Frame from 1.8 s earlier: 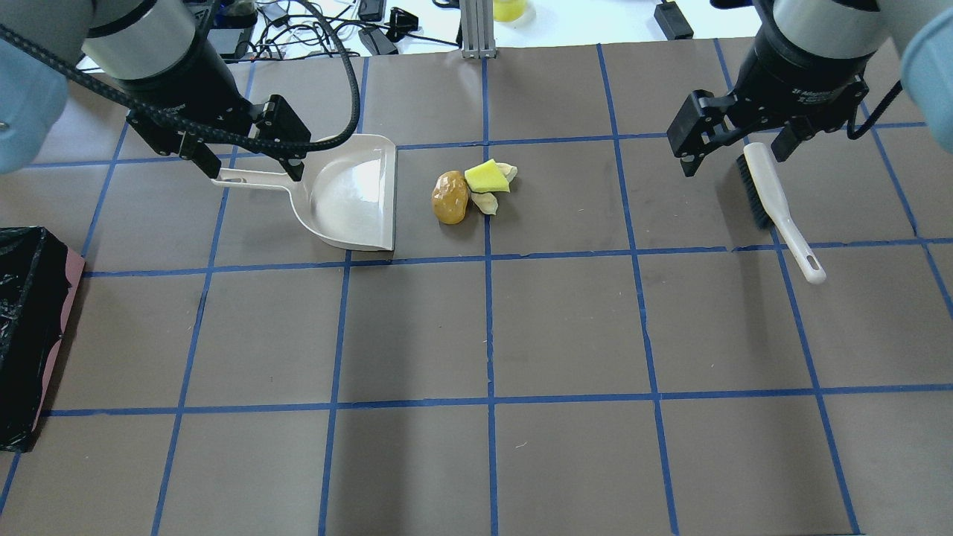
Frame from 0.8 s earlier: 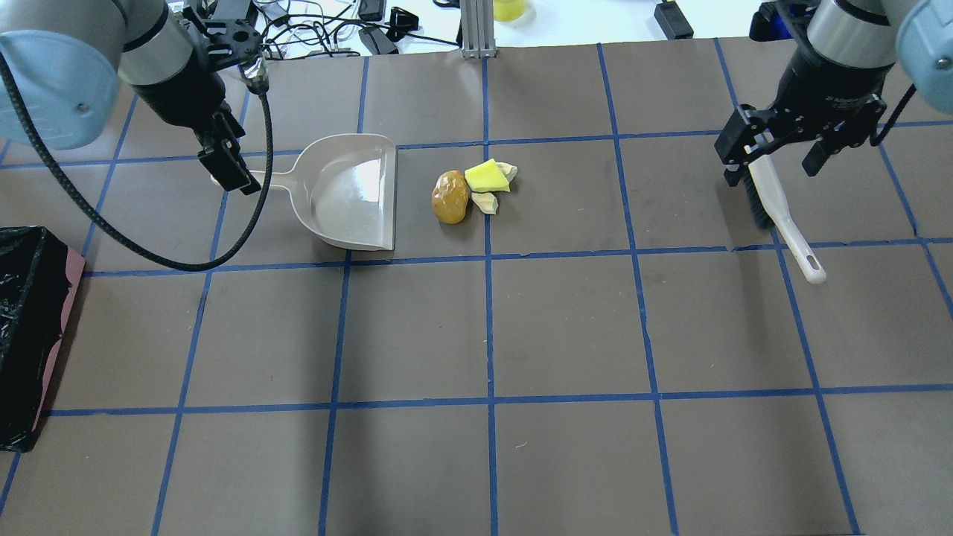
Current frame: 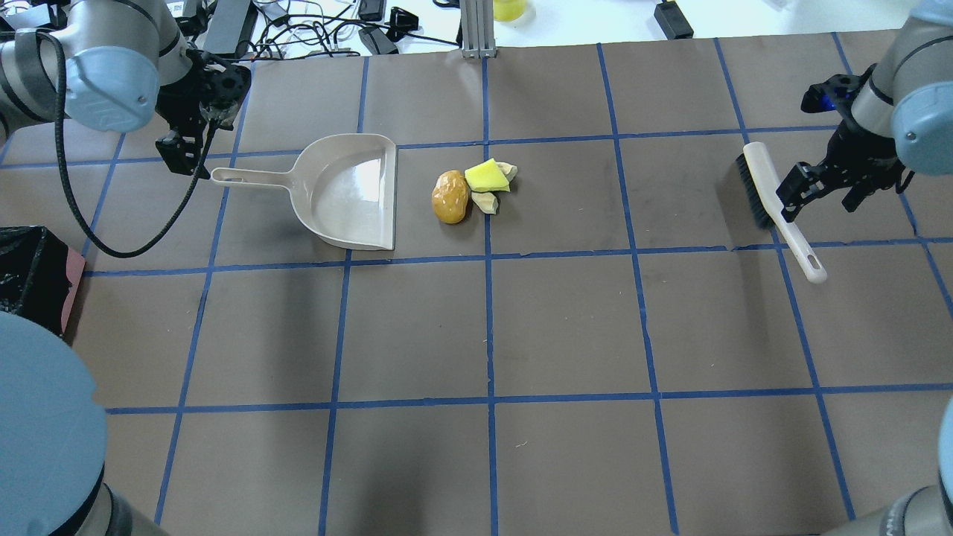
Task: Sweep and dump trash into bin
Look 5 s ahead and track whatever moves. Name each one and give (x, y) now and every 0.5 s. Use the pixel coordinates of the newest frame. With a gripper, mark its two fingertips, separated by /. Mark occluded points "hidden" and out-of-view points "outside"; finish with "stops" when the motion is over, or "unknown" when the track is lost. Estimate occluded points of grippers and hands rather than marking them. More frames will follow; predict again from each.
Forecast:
white hand brush with black bristles: (776, 205) (776, 205) (776, 205) (772, 207) (756, 185) (709, 177) (592, 182) (510, 193) (470, 196) (435, 196) (401, 193)
robot's left gripper: (224, 124)/(202, 167) (230, 126)/(216, 168) (237, 145)/(230, 184) (243, 169)/(236, 207) (244, 168)/(237, 203) (245, 170)/(239, 198) (246, 177)/(243, 191) stops
robot's right gripper: (785, 230)/(840, 221) (779, 268)/(830, 258) (786, 269)/(823, 262) (796, 267)/(811, 264) (786, 246)/(802, 244) (691, 234)/(709, 233) (574, 234)/(591, 234) (508, 249)/(524, 250) (462, 254)/(478, 257) (413, 252)/(428, 256) (366, 247)/(381, 252)

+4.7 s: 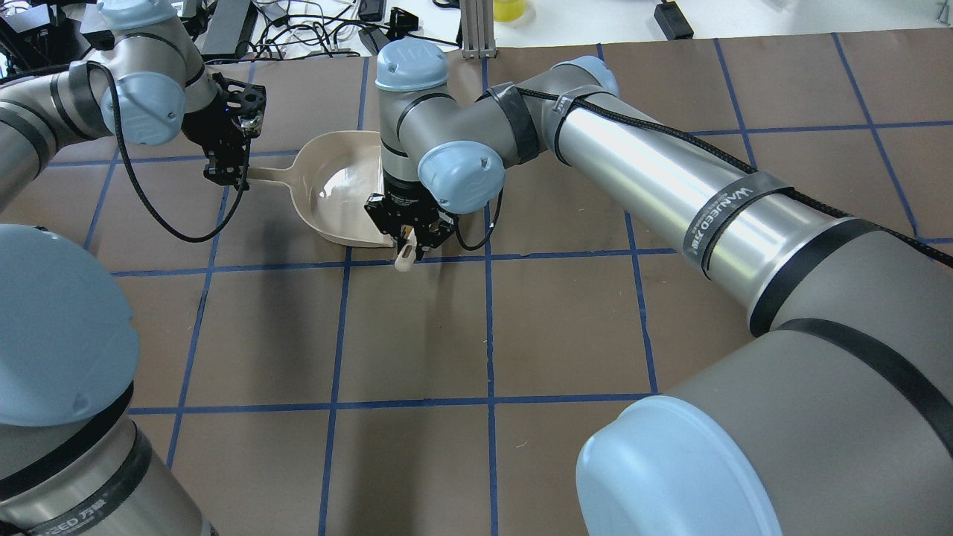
beige dustpan: (328, 186) (328, 186) (328, 186) (332, 176) (307, 169) (221, 171) (59, 196) (4, 223) hidden hidden hidden
white hand brush with black bristles: (420, 195) (386, 191) (353, 187) (418, 153) (552, 121) (676, 121) (761, 148) (777, 179) (782, 191) (777, 197) (775, 203)
orange-brown bread roll: hidden hidden (362, 225) (364, 213) (335, 207) (238, 214) (58, 246) hidden hidden hidden hidden
yellow-green sponge: hidden hidden hidden hidden (301, 162) (217, 159) (55, 176) hidden hidden hidden hidden
pale curved croissant: hidden hidden hidden hidden (335, 162) (250, 163) (88, 188) hidden hidden hidden hidden
robot's left gripper: (245, 176)/(242, 190) (246, 178)/(243, 192) (246, 178)/(243, 191) (255, 171)/(253, 185) (232, 165)/(228, 180) (135, 153)/(127, 169) outside outside outside outside outside
robot's right gripper: (393, 249)/(408, 254) (342, 244)/(357, 251) (304, 236)/(319, 244) (367, 209)/(384, 215) (520, 184)/(538, 187) (684, 176)/(702, 177) (781, 199)/(799, 198) (798, 233)/(814, 231) (801, 246)/(817, 245) (800, 247)/(817, 246) (786, 246)/(829, 243)

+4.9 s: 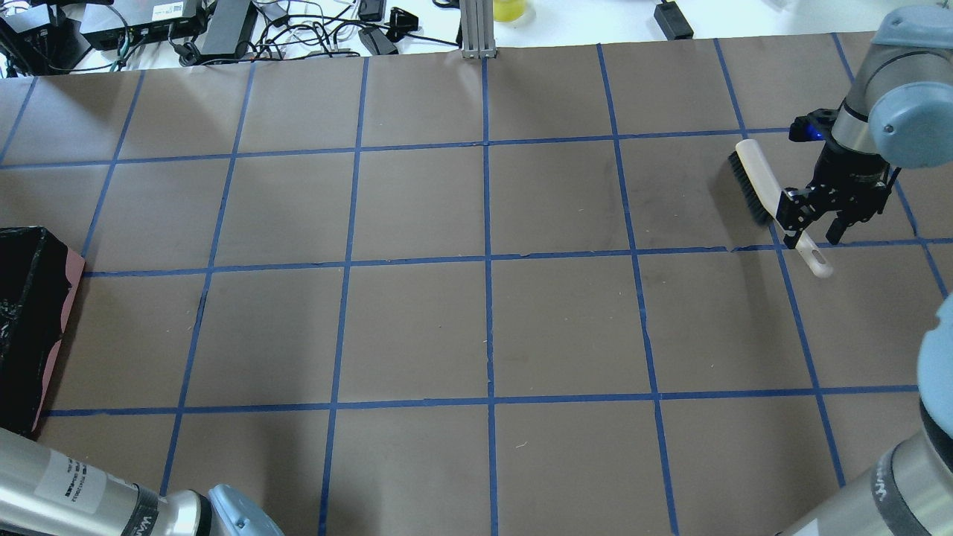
beige dustpan: hidden hidden hidden hidden hidden (4, 246) (40, 203) (163, 150) (273, 142) (300, 155) (323, 170)
robot's left gripper: outside outside outside outside outside outside outside (61, 88)/(47, 107) (182, 111)/(174, 127) (234, 129)/(230, 144) (247, 152)/(244, 165)
robot's right gripper: (791, 247)/(823, 245) (787, 239)/(834, 235) (814, 193)/(879, 187) (783, 134)/(865, 133) (686, 114)/(771, 118) (657, 100)/(739, 115) (653, 99)/(735, 111) (654, 101)/(736, 108) (654, 108)/(736, 111) stops

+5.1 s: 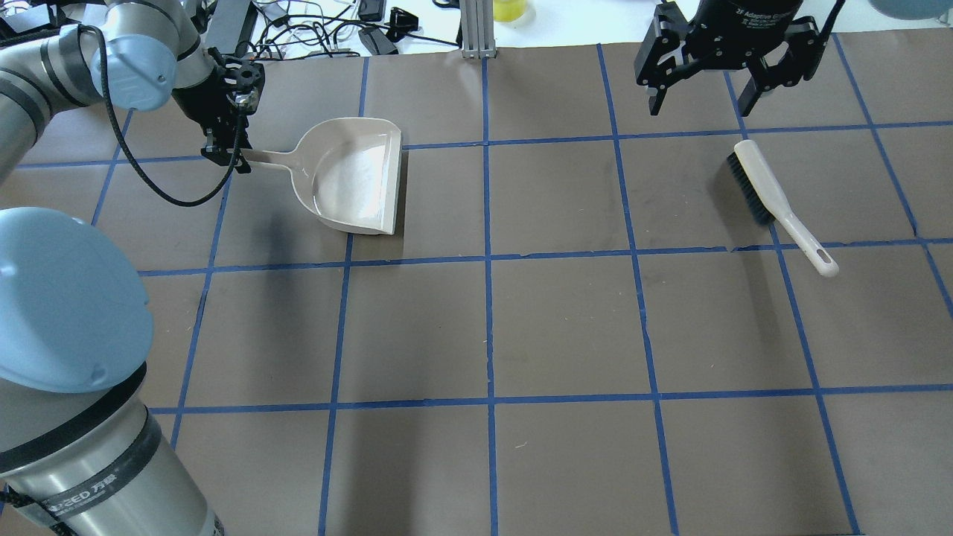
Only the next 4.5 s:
robot's left gripper: (248, 159)/(244, 172) (244, 169)/(240, 182) (250, 150)/(244, 178) (305, 100)/(315, 138) (288, 101)/(314, 138) (241, 111)/(296, 136) (195, 121)/(267, 131) (193, 146)/(268, 154) stops

